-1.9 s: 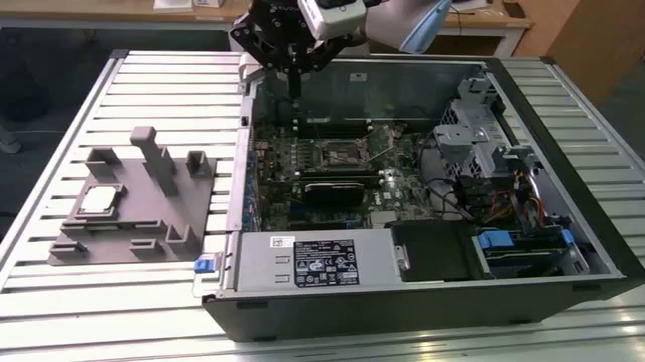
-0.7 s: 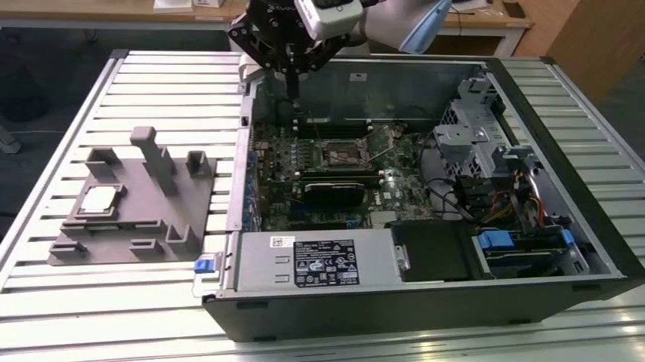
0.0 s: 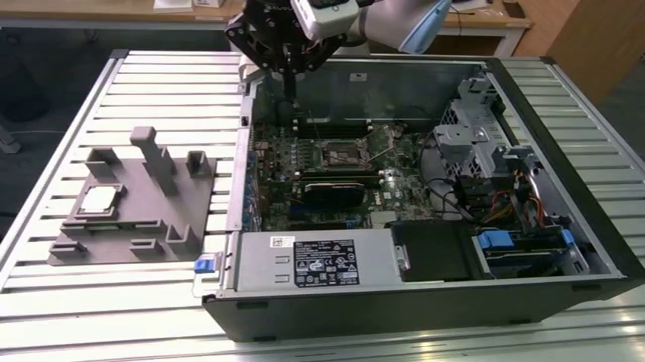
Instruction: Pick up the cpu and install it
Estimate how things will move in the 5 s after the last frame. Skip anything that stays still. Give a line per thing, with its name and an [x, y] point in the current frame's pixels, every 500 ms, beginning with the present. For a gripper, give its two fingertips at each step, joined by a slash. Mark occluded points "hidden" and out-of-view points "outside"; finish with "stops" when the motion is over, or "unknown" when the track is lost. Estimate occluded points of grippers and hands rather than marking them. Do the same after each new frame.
gripper: [293, 105]/[292, 105] [291, 105]/[290, 105] [289, 105]/[289, 105] [288, 105]/[288, 105] [287, 105]/[287, 105] [277, 105]/[277, 105] [276, 105]/[276, 105] stops

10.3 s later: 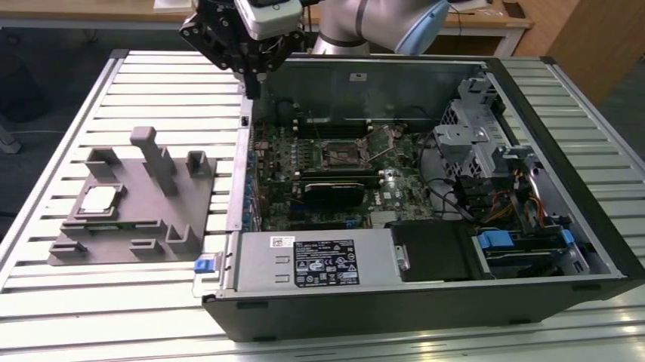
gripper: [258, 106]/[257, 106] [256, 106]/[255, 106] [254, 106]/[254, 106] [253, 106]/[253, 106] [252, 106]/[251, 106] [251, 106]/[250, 106] [249, 106]/[249, 106] [248, 106]/[248, 106] stops

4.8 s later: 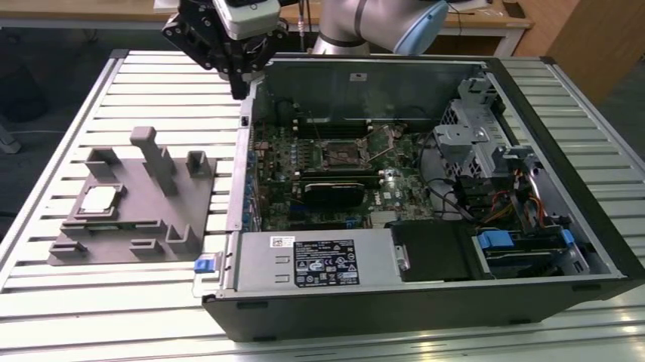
gripper: [245, 106]/[245, 106] [241, 106]/[241, 106] [235, 106]/[234, 106] [230, 106]/[229, 106] [225, 107]/[225, 106] [221, 107]/[221, 107] [217, 107]/[216, 107] [213, 107]/[212, 107] [209, 107]/[209, 107] [205, 107]/[205, 107] [202, 107]/[201, 107]

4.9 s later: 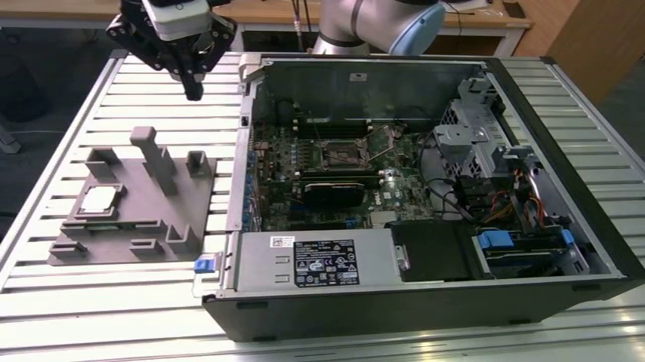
gripper: [202, 107]/[202, 107] [199, 107]/[199, 107] [196, 108]/[195, 108] [193, 108]/[193, 108] [190, 108]/[189, 108] [185, 108]/[185, 108] [181, 109]/[181, 109] [174, 109]/[174, 109] [161, 109]/[161, 109] [145, 110]/[145, 110] [130, 110]/[129, 110]

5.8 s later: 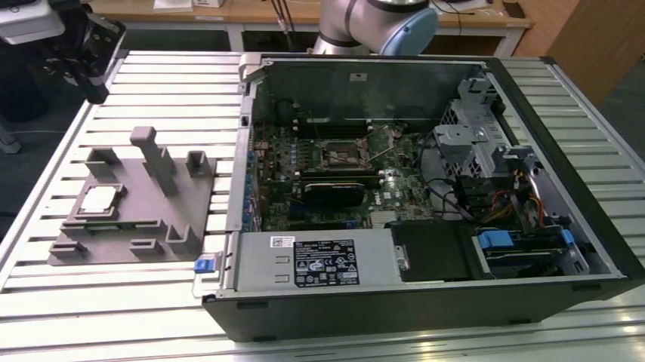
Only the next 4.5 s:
gripper: [108, 111]/[108, 111] [93, 112]/[93, 112] [79, 113]/[78, 113] [63, 114]/[63, 113] [47, 114]/[46, 114] [35, 115]/[34, 115] stops

